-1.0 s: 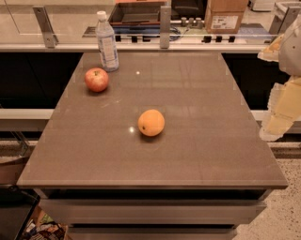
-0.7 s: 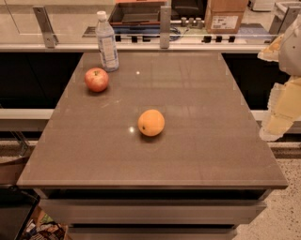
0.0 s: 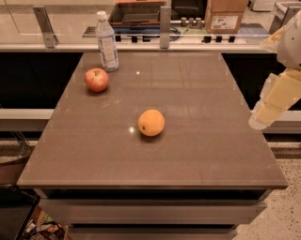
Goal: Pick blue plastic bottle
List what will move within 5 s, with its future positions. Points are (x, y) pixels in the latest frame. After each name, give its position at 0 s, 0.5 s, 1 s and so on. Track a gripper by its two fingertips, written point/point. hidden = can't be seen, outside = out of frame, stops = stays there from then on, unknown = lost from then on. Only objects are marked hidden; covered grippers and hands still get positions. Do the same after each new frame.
robot gripper: (254, 125)/(261, 45) (222, 105)/(242, 34) (190, 85)/(222, 22) (166, 70)/(208, 15) (159, 65)/(204, 15) (151, 60)/(197, 15) (142, 55)/(187, 14) (131, 49)/(171, 14) (116, 45)/(153, 15) (101, 45)/(136, 17) (92, 45)/(125, 20)

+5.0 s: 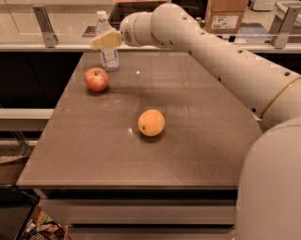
clear plastic water bottle: (107, 43) (107, 43) (107, 43) (107, 43) (107, 43) (104, 44) (103, 44) (103, 42) (104, 38) (107, 26) (109, 12)
robot gripper: (92, 45)/(125, 20) (88, 46)/(120, 23) (85, 48)/(115, 27) (84, 48)/(112, 28) (85, 46)/(108, 29) (89, 43)/(100, 34) (89, 43)/(100, 35) (90, 41)/(100, 34) (90, 37)/(101, 30) (93, 24)/(103, 17) (93, 10)/(104, 6)

